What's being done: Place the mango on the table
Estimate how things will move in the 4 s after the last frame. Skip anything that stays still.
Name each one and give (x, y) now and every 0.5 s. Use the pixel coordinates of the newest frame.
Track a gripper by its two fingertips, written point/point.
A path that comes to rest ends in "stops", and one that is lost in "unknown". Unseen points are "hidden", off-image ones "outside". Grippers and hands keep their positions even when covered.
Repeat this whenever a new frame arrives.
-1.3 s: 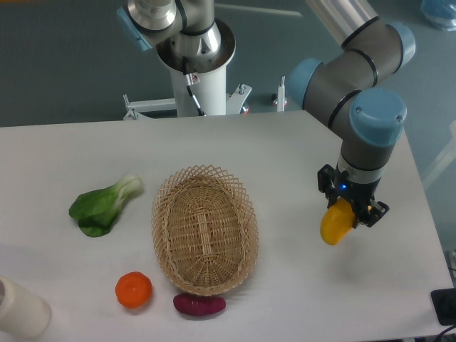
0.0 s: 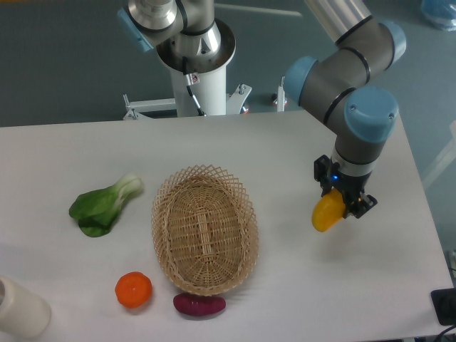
yellow mango: (331, 209) (319, 196) (306, 184) (294, 176) (286, 172) stops
gripper: (346, 214)/(326, 195) (327, 207)/(311, 188) (312, 189)/(299, 169) (290, 175)/(280, 154) (288, 179)/(275, 152) (300, 191)/(278, 165) (334, 197)/(306, 173) (361, 209)/(329, 183) (380, 207)/(347, 180)

